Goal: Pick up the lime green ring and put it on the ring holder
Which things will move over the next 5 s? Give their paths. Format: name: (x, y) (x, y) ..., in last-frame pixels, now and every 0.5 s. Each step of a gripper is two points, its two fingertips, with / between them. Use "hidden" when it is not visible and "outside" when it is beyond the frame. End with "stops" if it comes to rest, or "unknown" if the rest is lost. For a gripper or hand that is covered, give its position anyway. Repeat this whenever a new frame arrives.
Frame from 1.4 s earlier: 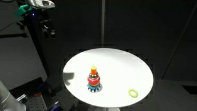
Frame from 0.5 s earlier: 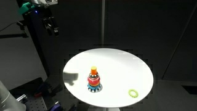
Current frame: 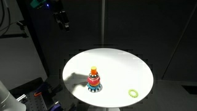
gripper: (68, 32)/(63, 30) (80, 33)/(75, 31) (92, 40)/(87, 37) (101, 52)/(97, 47) (109, 60)/(104, 55) (112, 62)/(107, 57) (112, 62)/(107, 57) (113, 64)/(108, 58) (120, 67)/(115, 61) (126, 76)/(121, 69) (130, 85)/(125, 77)

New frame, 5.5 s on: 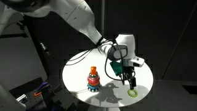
lime green ring: (133, 93) (133, 93) (133, 93) (133, 93) (133, 93) (133, 93) (133, 93) (133, 93) (132, 93) (131, 93) (129, 93)
gripper: (132, 89)/(127, 81) (132, 89)/(127, 80) (131, 91)/(126, 82) (132, 94)/(127, 85) (136, 98)/(131, 88) (139, 102)/(133, 92) (139, 104)/(133, 93) (139, 105)/(133, 94) (139, 105)/(133, 94) (138, 105)/(132, 94) (137, 105)/(131, 94)

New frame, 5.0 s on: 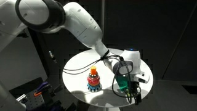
lime green ring: (129, 93) (129, 93) (129, 93) (129, 93) (129, 93) (129, 93) (129, 93) (129, 93) (128, 93) (126, 93) (123, 93)
gripper: (137, 105)/(131, 94) (134, 104)/(128, 93) (134, 103)/(128, 93) (135, 103)/(129, 93) (135, 103)/(129, 93) (135, 104)/(129, 94) (135, 104)/(129, 94) (135, 105)/(129, 94) (133, 105)/(128, 95) (131, 104)/(126, 94) (128, 103)/(122, 94)

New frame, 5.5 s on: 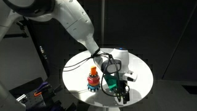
gripper: (125, 103)/(119, 94) (123, 103)/(117, 93) (122, 101)/(115, 92) (120, 99)/(114, 89) (122, 99)/(116, 89) stops

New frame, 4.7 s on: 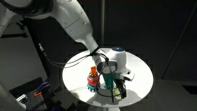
lime green ring: (118, 93) (118, 93) (118, 93) (118, 93) (118, 93) (118, 93) (118, 93) (118, 93) (118, 93) (118, 92) (120, 90)
gripper: (122, 98)/(118, 88) (122, 98)/(118, 88) (122, 98)/(118, 88) (122, 96)/(118, 86) (121, 96)/(117, 86) (121, 97)/(116, 87) (121, 98)/(116, 88) (120, 98)/(116, 88) (120, 98)/(116, 88) (119, 96)/(116, 88) (120, 94)/(117, 87)

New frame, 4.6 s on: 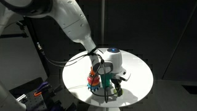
lime green ring: (118, 92) (121, 89) (120, 78) (113, 73) (107, 68) (100, 65) (96, 65) (94, 66) (93, 72) stops
gripper: (119, 96)/(116, 88) (121, 93)/(118, 85) (121, 82)/(117, 75) (114, 78)/(110, 71) (109, 73)/(104, 67) (102, 69)/(97, 63) (97, 69)/(92, 64) (95, 71)/(90, 66) (95, 72)/(89, 66) (96, 72)/(89, 65) (95, 71)/(90, 64)

